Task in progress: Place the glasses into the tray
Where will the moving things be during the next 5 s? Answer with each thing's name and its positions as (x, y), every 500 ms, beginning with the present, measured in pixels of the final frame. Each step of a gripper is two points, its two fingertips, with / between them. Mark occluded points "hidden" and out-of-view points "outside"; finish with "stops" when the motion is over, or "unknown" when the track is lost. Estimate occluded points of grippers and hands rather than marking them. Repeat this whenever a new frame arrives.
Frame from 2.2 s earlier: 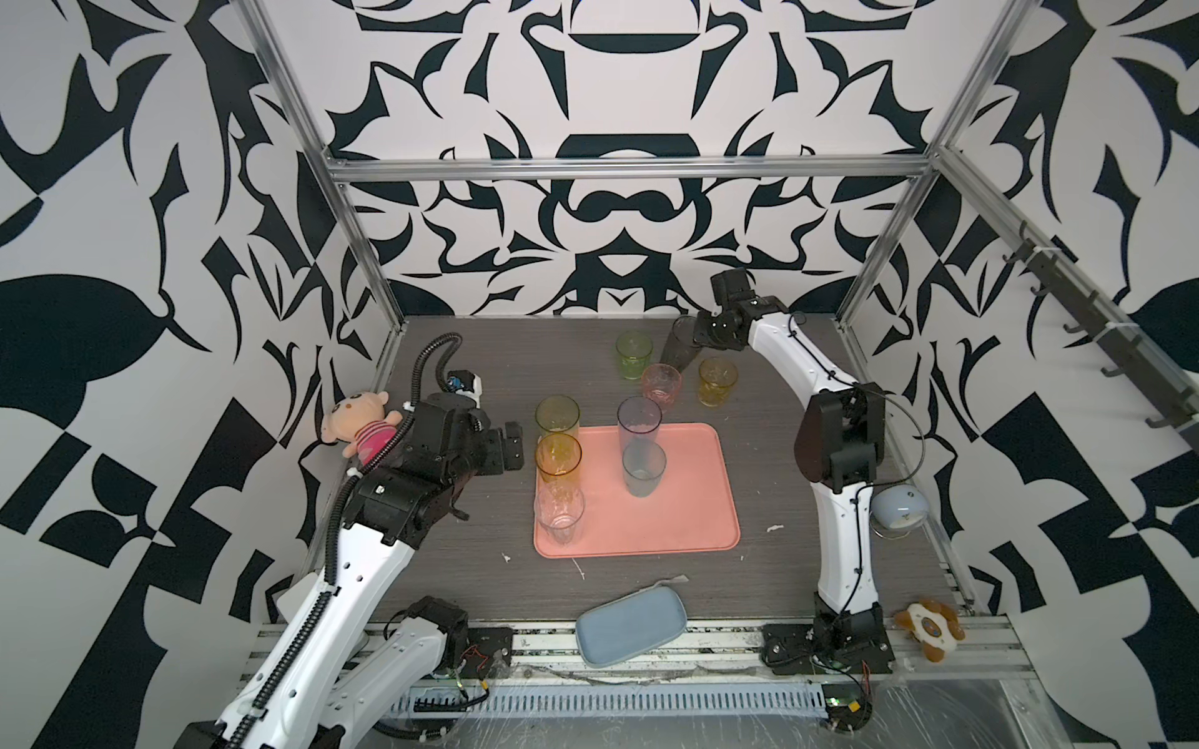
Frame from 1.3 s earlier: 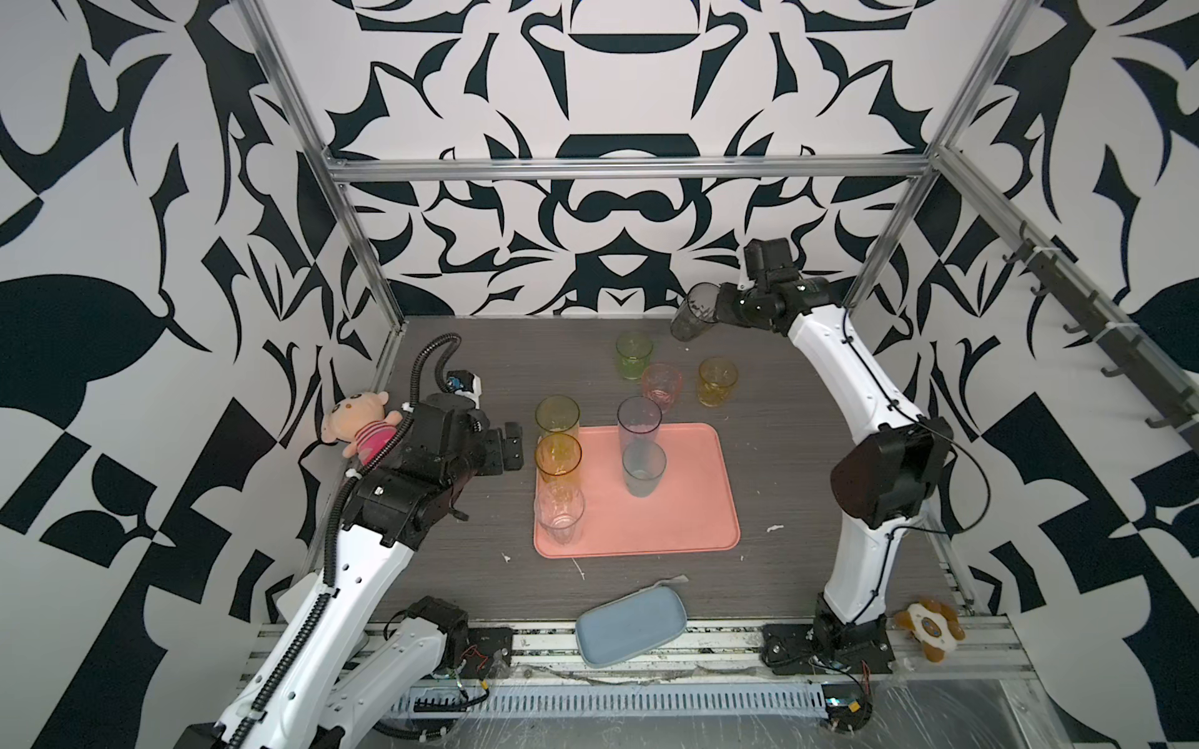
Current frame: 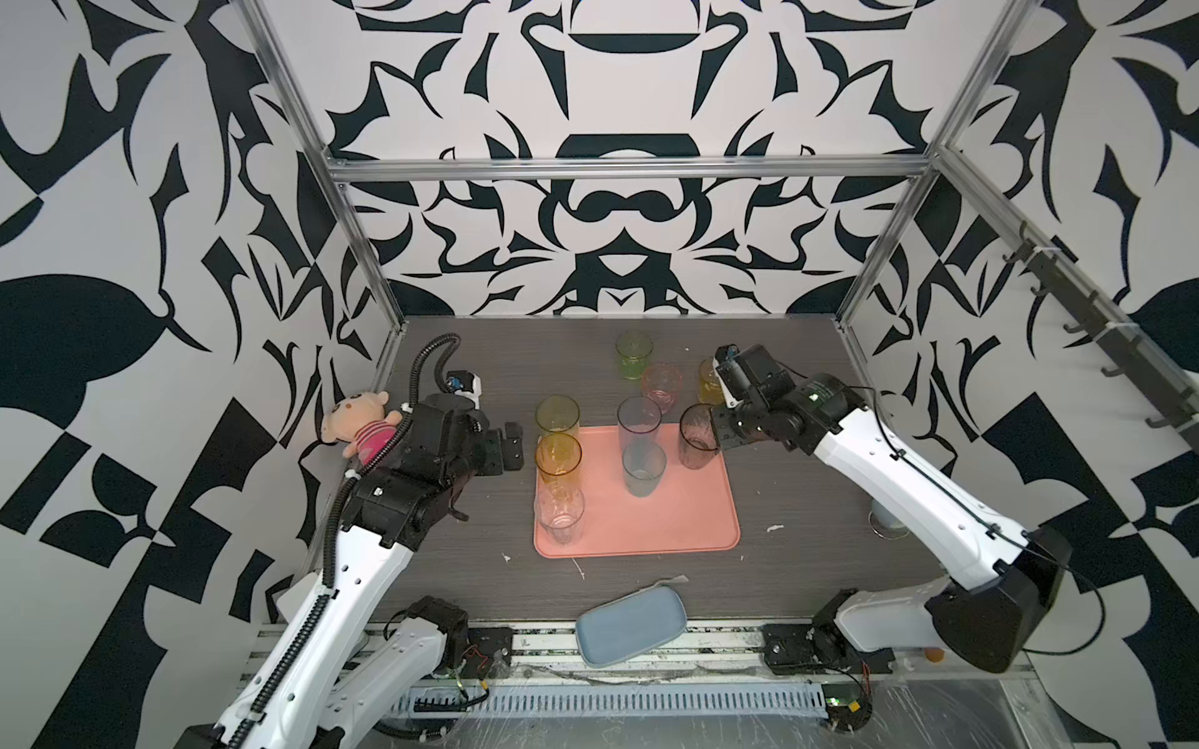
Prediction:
dark smoky glass: (699, 436) (687, 475) (671, 497) (662, 504) (656, 509) (649, 514) stops
robot's right gripper: (726, 423)/(727, 423) (713, 464)/(714, 464) (693, 481)/(694, 481) (684, 490)/(685, 489) (674, 496)/(675, 495) (666, 498)/(673, 495) (656, 493)/(672, 487) (666, 462)/(683, 454) (672, 411)/(690, 405) (693, 371)/(717, 367) (677, 353)/(702, 350)

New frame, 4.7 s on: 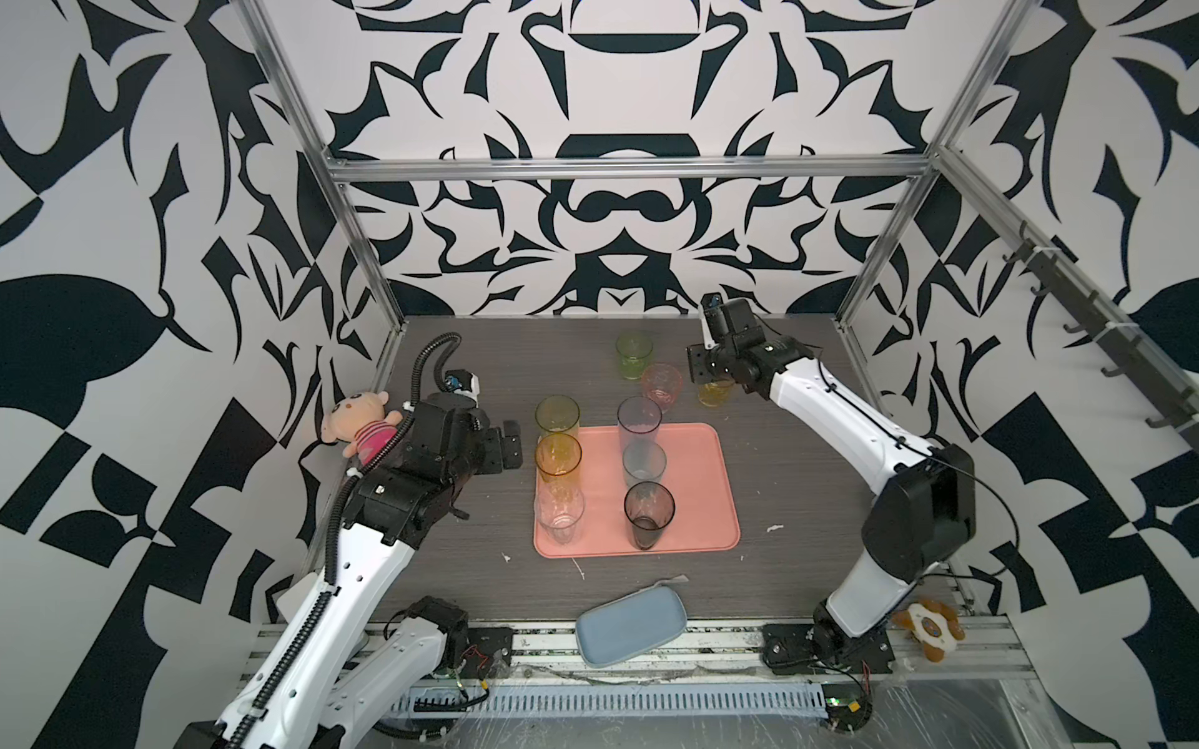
short green glass: (633, 354) (633, 354) (633, 354) (633, 354) (633, 354) (633, 354) (632, 355) (629, 356) (629, 351) (638, 338) (665, 340)
robot's right gripper: (689, 362)/(715, 358) (670, 352)/(694, 349) (654, 348)/(677, 347) (645, 343)/(665, 342) (641, 346)/(659, 346) (643, 344)/(656, 344) (643, 347)/(649, 347) (645, 348)/(646, 348) (646, 347)/(647, 347) (658, 319)/(659, 319) (690, 332)/(691, 332)

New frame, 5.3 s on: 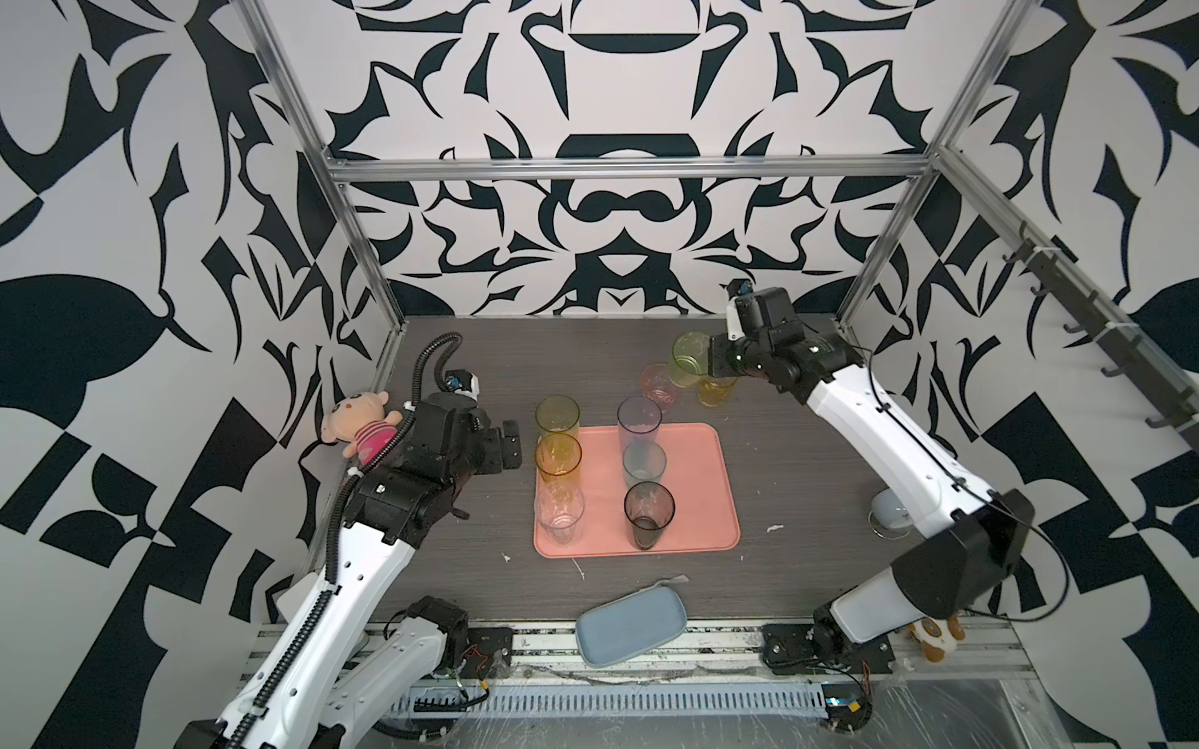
short green glass: (689, 360) (701, 390) (707, 413) (703, 424) (700, 433) stops
robot's right gripper: (717, 351)/(718, 351) (733, 387)/(735, 387) (734, 409)/(735, 409) (728, 419)/(729, 418) (723, 427)/(724, 426) (722, 428)/(723, 428) (720, 430)/(721, 430) (713, 425)/(725, 426) (711, 411)/(724, 411) (720, 391)/(732, 391) (732, 369)/(755, 370)

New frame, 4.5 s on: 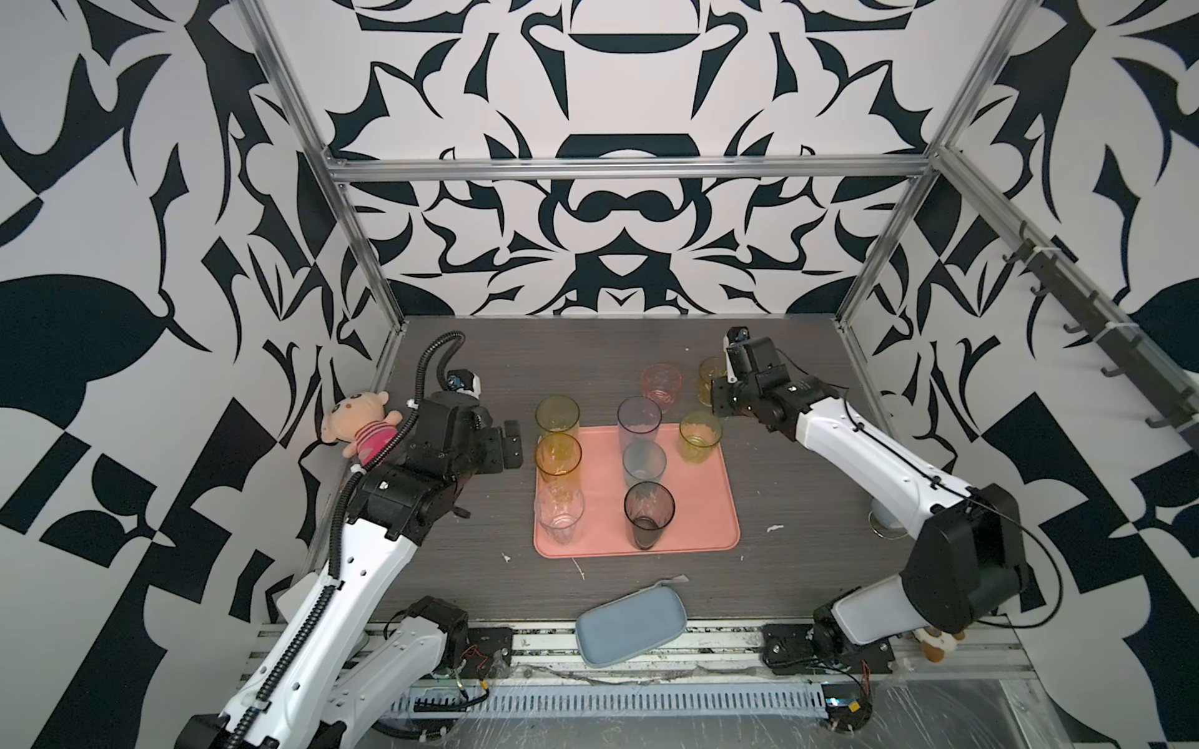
short amber glass: (716, 382) (716, 382) (716, 382) (716, 382) (716, 382) (716, 382) (714, 383) (712, 383) (714, 380) (726, 371) (740, 385)
robot's right gripper: (719, 392)/(732, 391) (732, 369)/(755, 370) (731, 361)/(752, 365) (728, 369)/(748, 373) (731, 375)/(746, 378) (730, 377)/(743, 380) (730, 380)/(738, 381) (733, 381)/(734, 381) (736, 378)/(737, 378) (752, 360)/(753, 360) (769, 377)/(770, 377)

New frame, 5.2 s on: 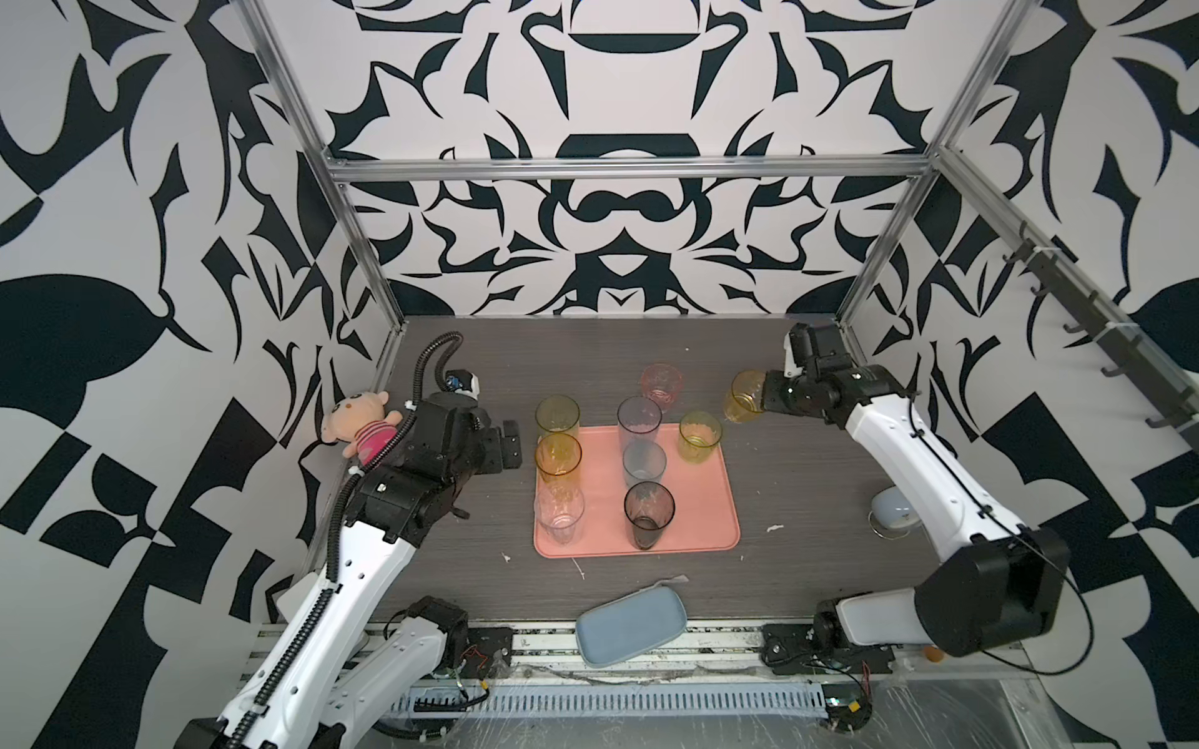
short amber glass: (746, 397) (753, 438) (736, 468) (718, 482) (710, 483) (707, 482) (704, 477) stops
robot's right gripper: (774, 396)/(775, 396) (780, 438)/(781, 438) (760, 467)/(761, 467) (740, 479)/(741, 479) (733, 480)/(734, 480) (730, 479)/(731, 479) (728, 477)/(729, 477) (727, 471)/(728, 471) (726, 472)/(733, 472) (712, 455)/(728, 456) (714, 421)/(730, 421)

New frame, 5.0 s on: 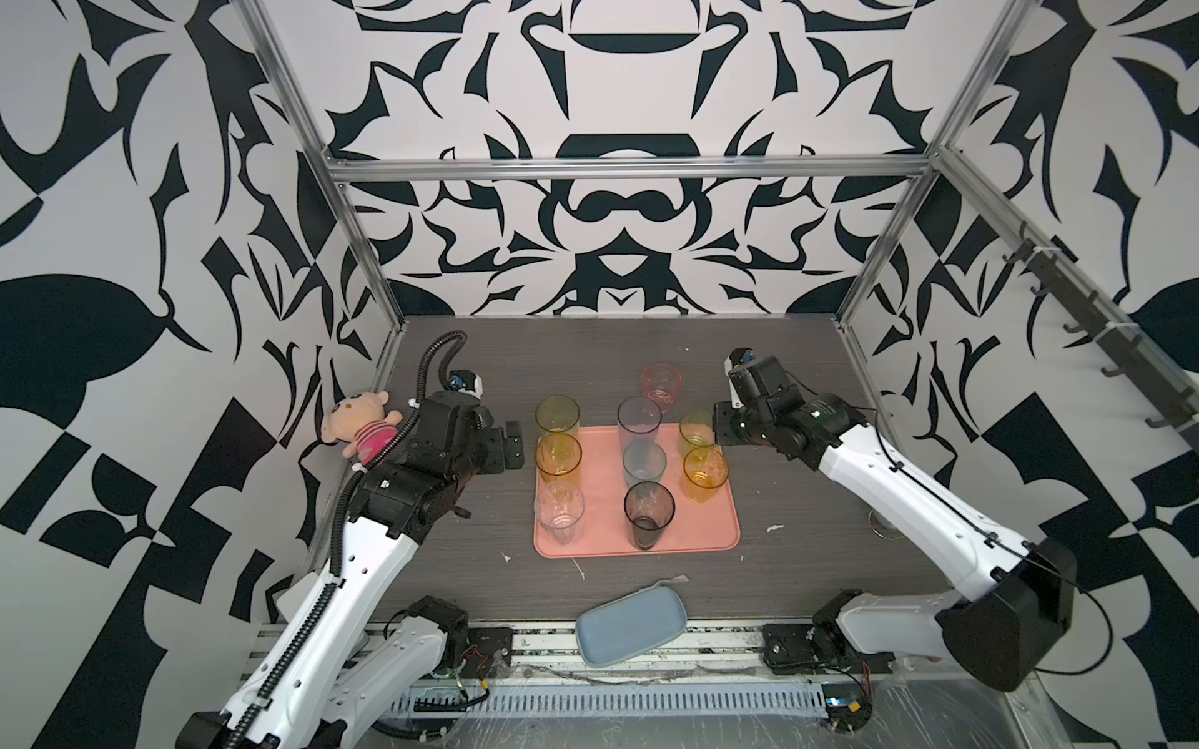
short pink glass: (659, 388) (659, 388) (659, 388) (659, 388) (659, 388) (659, 388) (658, 387) (654, 383) (656, 376) (670, 360) (691, 357)
robot's right gripper: (714, 421)/(730, 421) (709, 380)/(724, 380) (701, 367)/(718, 367) (687, 371)/(705, 373) (680, 373)/(698, 375) (672, 369)/(689, 372) (671, 375)/(682, 377) (676, 376)/(677, 376) (678, 374)/(678, 374) (693, 351)/(694, 351) (717, 353)/(717, 353)

